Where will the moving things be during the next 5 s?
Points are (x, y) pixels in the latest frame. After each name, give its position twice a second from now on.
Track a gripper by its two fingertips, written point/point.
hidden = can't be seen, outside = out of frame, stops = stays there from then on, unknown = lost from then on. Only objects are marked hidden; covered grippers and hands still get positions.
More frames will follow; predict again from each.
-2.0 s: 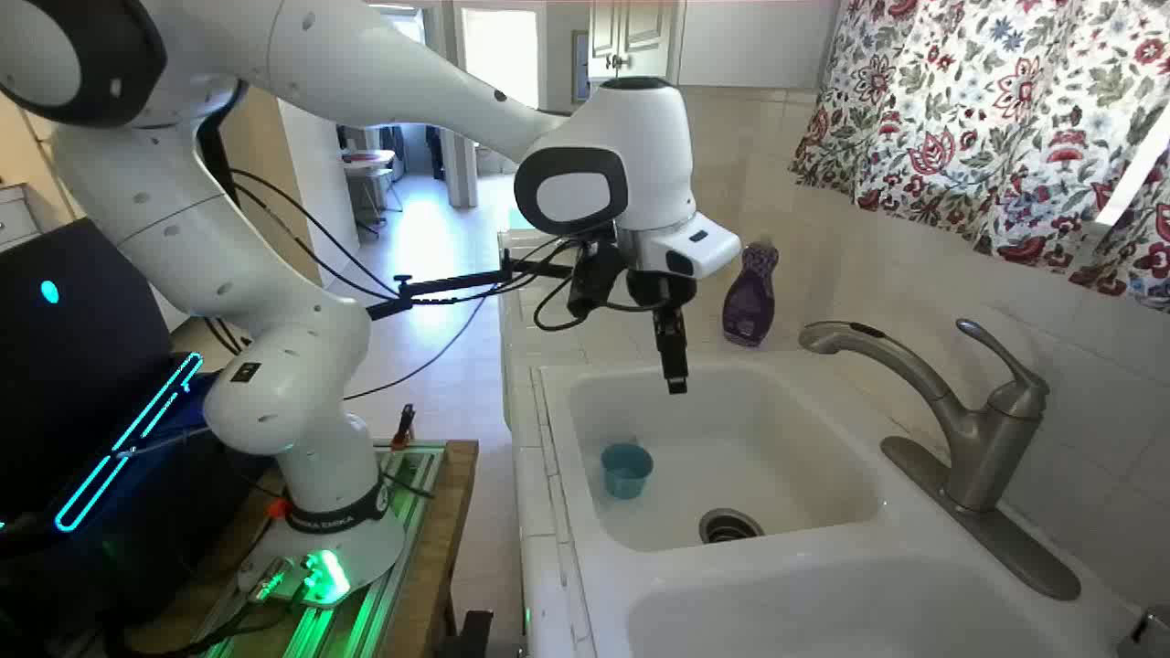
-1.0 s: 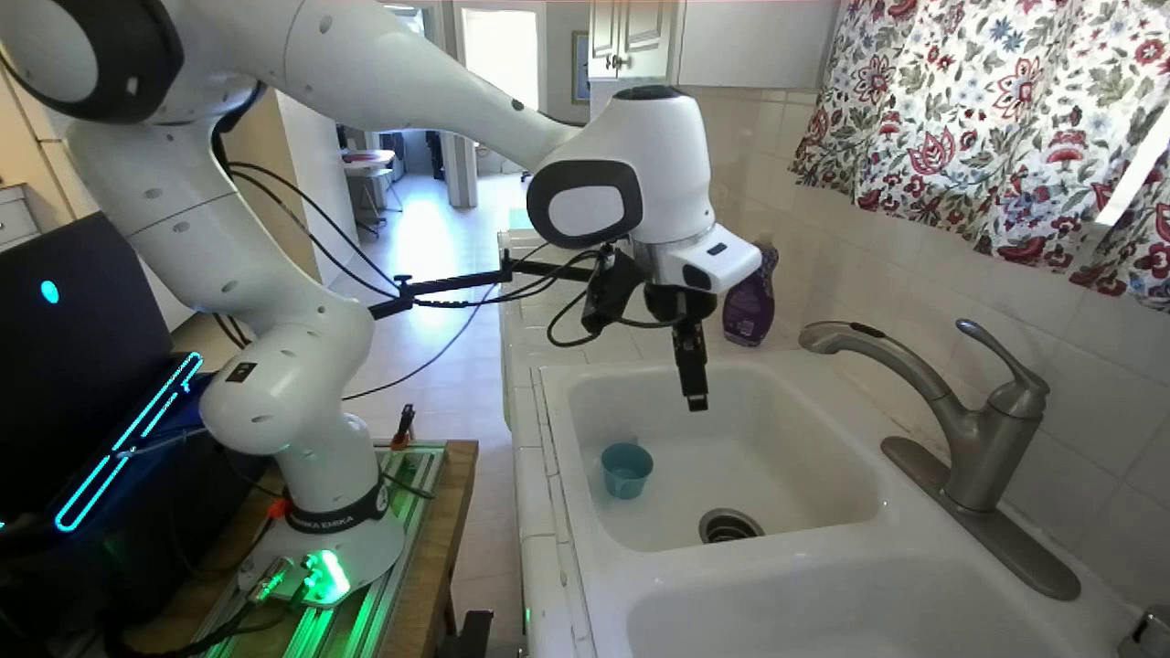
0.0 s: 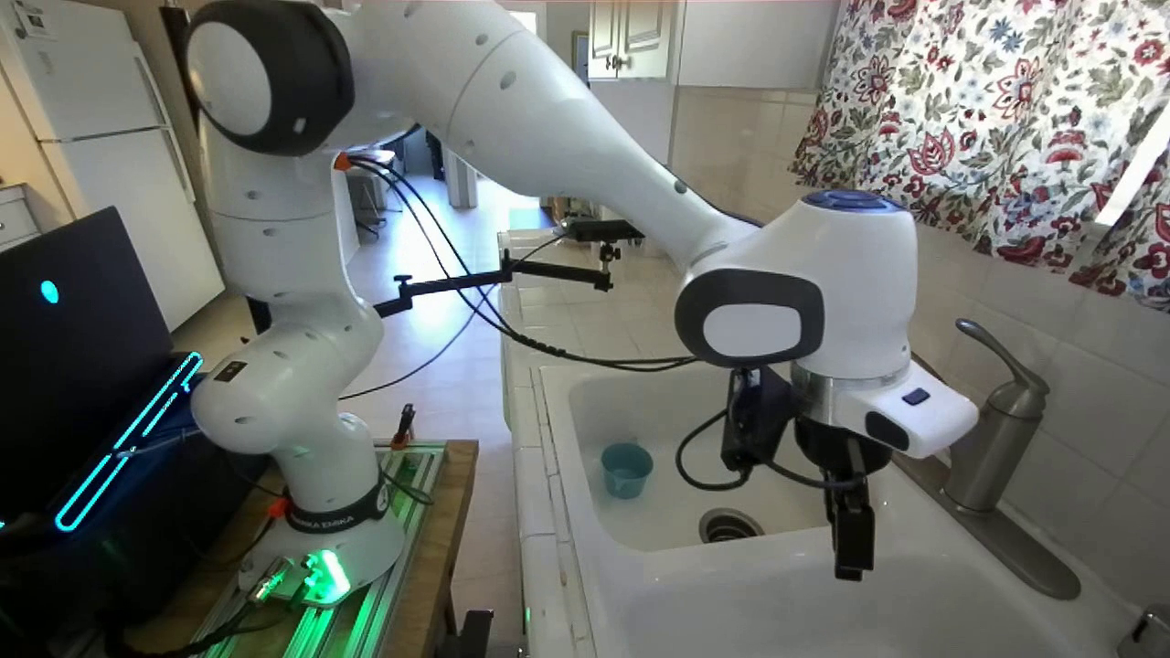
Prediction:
gripper: (847, 577)/(836, 510) outside/(895, 596) outside outside outside outside outside outside outside outside outside

